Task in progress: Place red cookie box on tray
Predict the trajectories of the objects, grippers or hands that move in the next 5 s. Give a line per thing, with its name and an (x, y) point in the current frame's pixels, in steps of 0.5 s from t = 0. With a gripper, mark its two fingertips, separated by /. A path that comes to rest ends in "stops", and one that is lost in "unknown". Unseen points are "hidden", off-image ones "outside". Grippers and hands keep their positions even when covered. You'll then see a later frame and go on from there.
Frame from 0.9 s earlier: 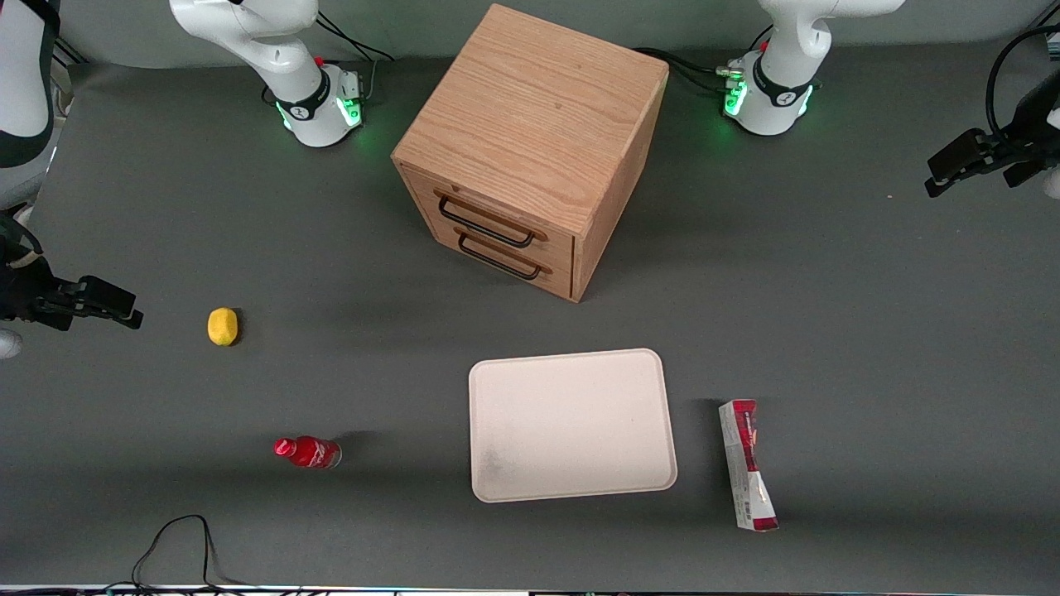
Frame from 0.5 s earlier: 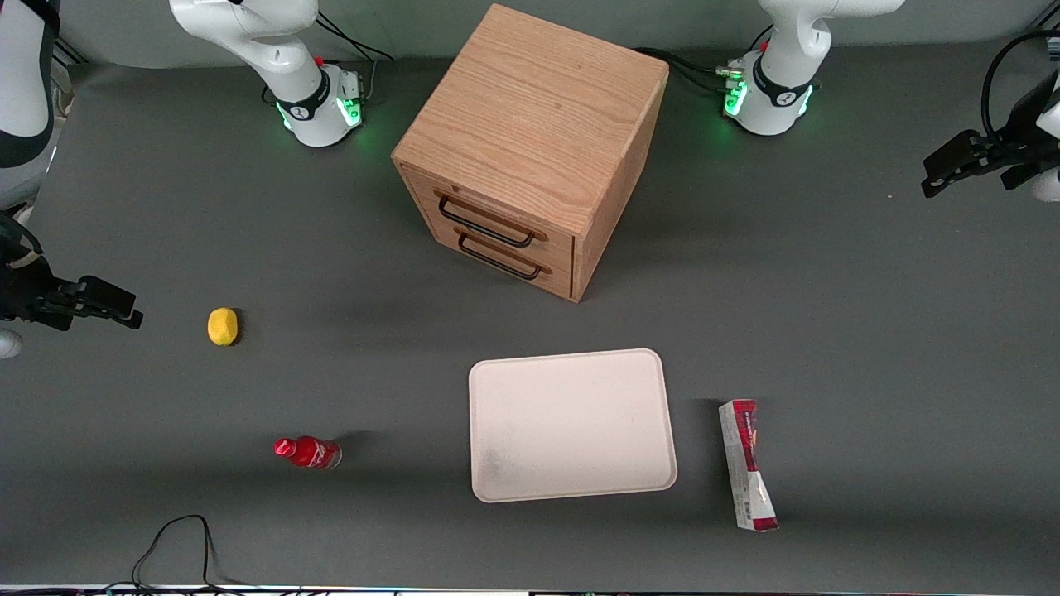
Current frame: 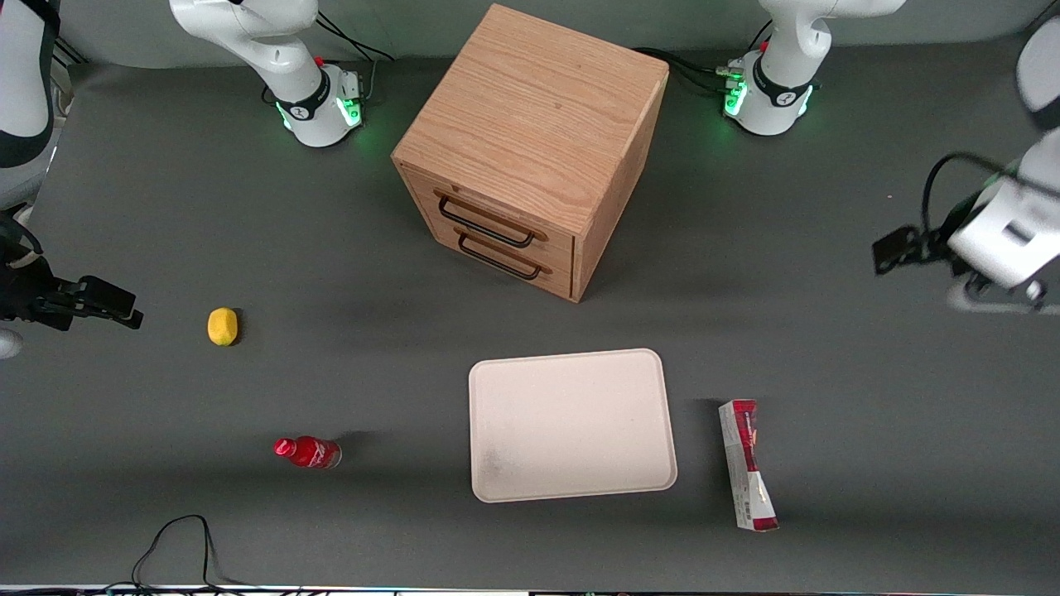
red and white cookie box: (747, 465) (747, 465) (747, 465) (750, 464) (766, 451) (730, 419) (664, 410) (647, 409) stops
gripper: (879, 267)/(950, 268) (777, 398)/(838, 398) (739, 458)/(785, 456) (747, 461)/(754, 461) (764, 447)/(765, 447) (733, 416)/(735, 416) (651, 402)/(652, 402) (641, 406)/(642, 406) (635, 416)/(659, 413) (673, 413)/(726, 403) (817, 322)/(883, 314)

